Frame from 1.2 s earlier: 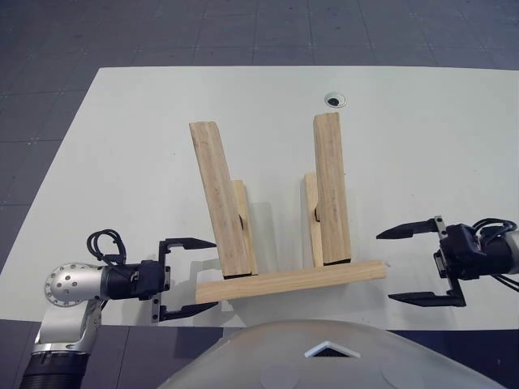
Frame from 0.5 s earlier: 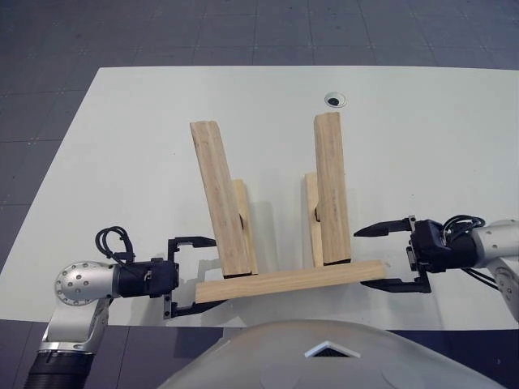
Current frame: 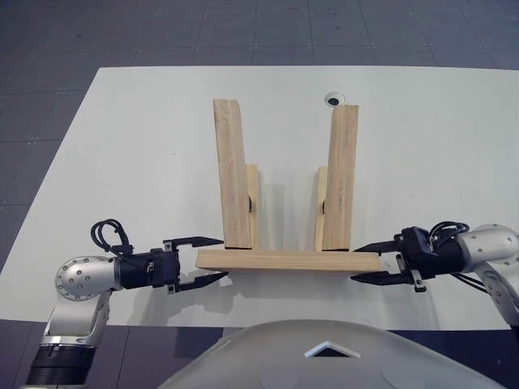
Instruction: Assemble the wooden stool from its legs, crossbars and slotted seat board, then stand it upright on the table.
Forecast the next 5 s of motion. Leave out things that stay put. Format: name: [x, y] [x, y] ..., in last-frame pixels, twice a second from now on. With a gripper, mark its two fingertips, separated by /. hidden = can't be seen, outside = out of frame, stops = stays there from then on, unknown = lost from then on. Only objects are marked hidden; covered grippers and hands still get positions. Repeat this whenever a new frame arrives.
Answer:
wooden stool: [288, 207] [286, 205] [285, 200] [289, 192] [296, 190] [310, 183] [301, 185] [297, 183] stops
left gripper: [225, 241]/[229, 273] [223, 255]/[228, 273] [220, 249]/[226, 268] [214, 232]/[222, 251] [203, 214]/[210, 231] [208, 191]/[208, 187] [205, 187]/[200, 170] [192, 191]/[177, 171] [173, 191]/[139, 185] [169, 167]/[155, 167] [198, 168]/[179, 159]
right gripper: [352, 251]/[350, 278] [353, 246]/[349, 270] [355, 237]/[350, 258] [363, 222]/[357, 241] [384, 204]/[379, 220] [414, 171]/[418, 161] [375, 147]/[376, 130] [386, 146]/[400, 125] [416, 131]/[459, 115] [347, 91]/[382, 47] [241, 92]/[286, 23]

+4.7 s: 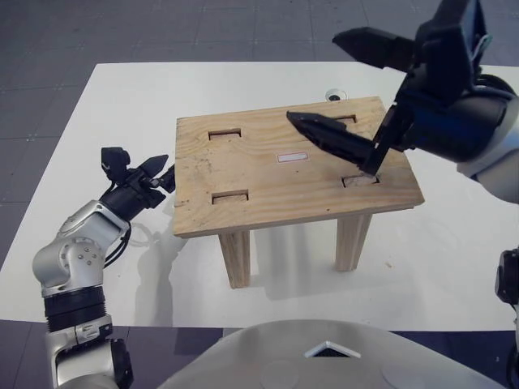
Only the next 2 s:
wooden stool: [295, 181] [296, 181] [302, 196] [310, 179] [317, 165]
left gripper: [182, 163]/[168, 156] [209, 171]/[187, 160] [219, 172]/[193, 164] [207, 158]/[172, 156] [197, 147]/[155, 150]
right gripper: [286, 114]/[332, 40] [210, 77]/[256, 11] [206, 165]/[241, 94] [323, 121]/[371, 86] [416, 86]/[474, 79]

